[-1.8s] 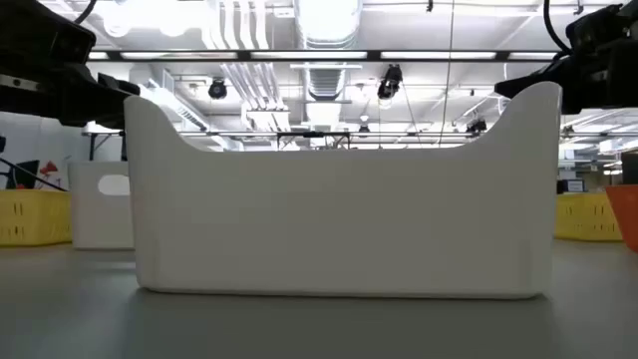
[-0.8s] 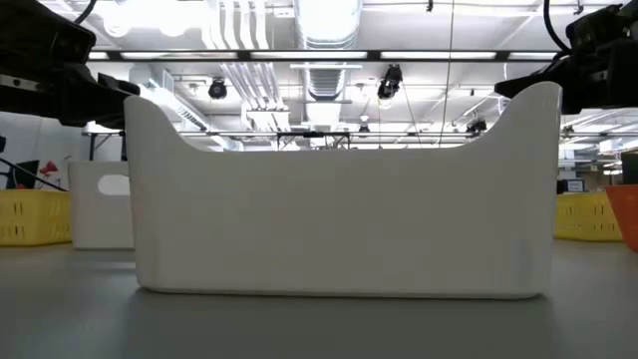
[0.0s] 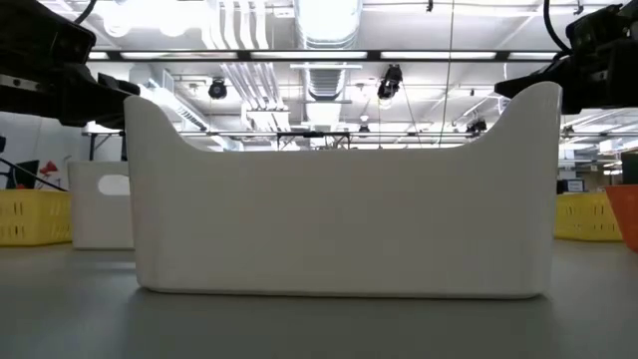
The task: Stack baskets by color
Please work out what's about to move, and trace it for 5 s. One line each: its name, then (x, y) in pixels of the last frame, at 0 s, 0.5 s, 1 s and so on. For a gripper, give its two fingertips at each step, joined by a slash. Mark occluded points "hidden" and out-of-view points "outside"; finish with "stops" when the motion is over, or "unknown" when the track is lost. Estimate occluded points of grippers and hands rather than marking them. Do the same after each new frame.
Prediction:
robot's left gripper: (146, 114)/(146, 114) (146, 114)/(146, 114) (146, 114)/(146, 114) (149, 104)/(148, 104) (155, 27)/(155, 27) outside outside outside (288, 27)/(288, 26) (297, 26)/(297, 25) (319, 67)/(317, 60)
robot's right gripper: (493, 110)/(493, 110) (493, 110)/(493, 110) (493, 109)/(492, 109) (503, 46)/(502, 47) (481, 51)/(481, 52) (466, 2)/(465, 3) (445, 4)/(445, 4) (445, 17)/(444, 18) (446, 24)/(446, 25) (449, 29)/(449, 29) (454, 31)/(454, 32)

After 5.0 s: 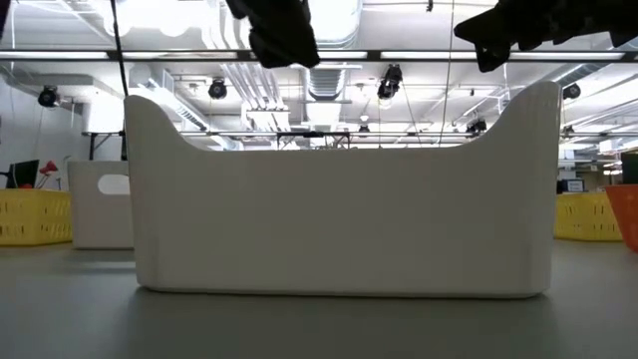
white plastic bin: (342, 211) (342, 211) (342, 211) (343, 125) (345, 39) (332, 91) (321, 118) (326, 125) (328, 127) (327, 128) (331, 122)
robot's left gripper: (319, 67)/(317, 60) (373, 115)/(368, 102) (361, 167)/(358, 161) (355, 166)/(355, 166) (337, 36)/(337, 36) (276, 99)/(276, 99) (258, 132)/(258, 132) (267, 132)/(267, 132) stops
robot's right gripper: (454, 31)/(454, 32) (458, 43)/(457, 44) (459, 47)/(459, 47) (460, 50)/(460, 50) (479, 63)/(479, 63) (501, 54)/(501, 55) (501, 56)/(501, 57) stops

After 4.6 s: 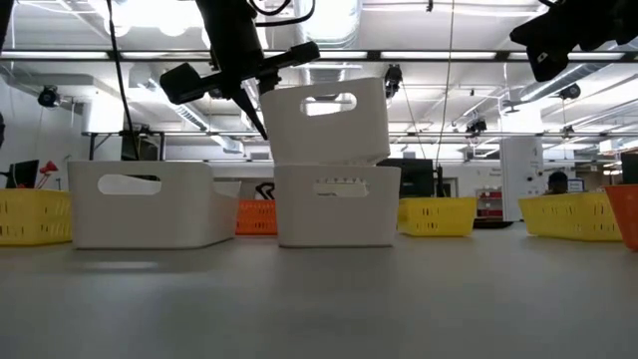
white plastic bin: (327, 128) (332, 120) (336, 113) (337, 106) (333, 98) (328, 90) (330, 89) (329, 91) (326, 99) (321, 122) (325, 131)
robot's left gripper: (267, 135)/(267, 135) (267, 135)/(267, 135) (281, 122)/(281, 122) (285, 117)/(285, 117) (282, 98)/(282, 98) (283, 92)/(283, 92) (288, 83)/(288, 83) (277, 84)/(298, 71) (258, 26)/(274, 13) outside outside
robot's right gripper: (500, 59)/(500, 60) (500, 60)/(500, 60) (464, 55)/(463, 55) (410, 40)/(398, 51) (359, 17)/(344, 32) (346, 70)/(338, 74) (345, 72)/(345, 72) (347, 71)/(347, 72) (347, 75)/(346, 75) (348, 87)/(347, 87) (354, 110)/(353, 111)

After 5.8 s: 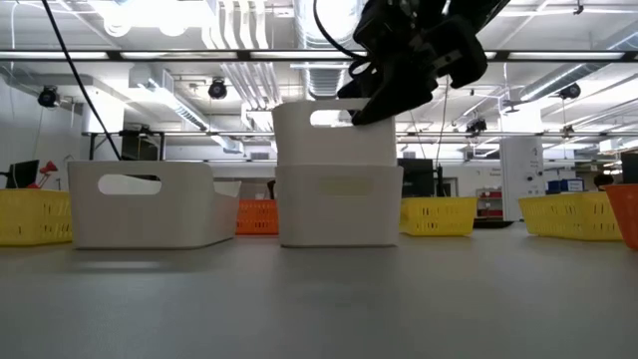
white plastic bin: (335, 150) (338, 170) (339, 185) stops
orange slotted basket: (265, 217) (265, 217) (265, 217) (265, 217) (265, 217) (265, 217) (265, 217) (265, 217) (265, 217) (264, 213) (263, 190)
robot's left gripper: outside outside (250, 9)/(262, 1) (258, 41)/(268, 37) (262, 79)/(275, 75) (274, 105)/(285, 100) (266, 141)/(271, 142) (256, 179)/(255, 182) (263, 196)/(263, 200) (261, 201)/(261, 203) (257, 178)/(257, 178)
robot's right gripper: (360, 120)/(355, 122) (363, 97)/(348, 108) (381, 72)/(381, 73) (406, 45)/(406, 45) (442, 44)/(442, 44) (437, 61)/(437, 61) stops

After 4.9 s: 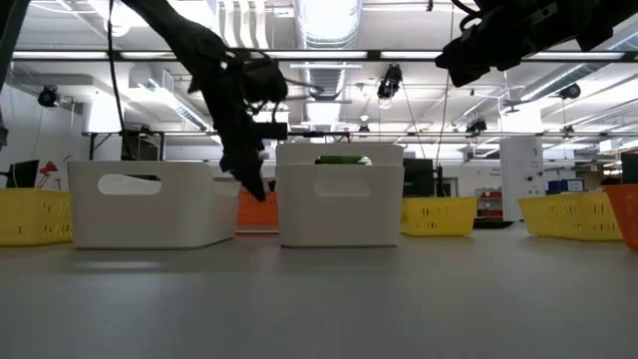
orange slotted basket: (263, 209) (261, 113) (275, 55) (280, 48) (272, 39) (268, 46) (293, 44) (356, 35) (419, 27) (485, 39) (552, 80)
robot's left gripper: (259, 192)/(259, 192) (264, 93)/(264, 93) (273, 22)/(273, 22) (267, 5)/(267, 5) outside outside outside outside outside outside outside
robot's right gripper: (436, 61)/(436, 61) (436, 60)/(436, 60) (432, 36)/(423, 44) outside/(409, 6) outside outside outside/(310, 5) outside outside outside outside

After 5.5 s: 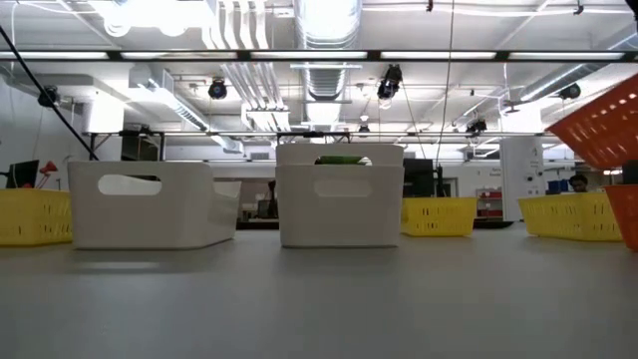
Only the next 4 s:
orange slotted basket: (620, 122) (628, 138) (636, 162) (636, 171) (636, 169) (629, 166) (620, 174) (620, 174) (618, 206)
orange slotted basket: (636, 218) (636, 218) (636, 218) (636, 218) (636, 218) (630, 218) (619, 217) stops

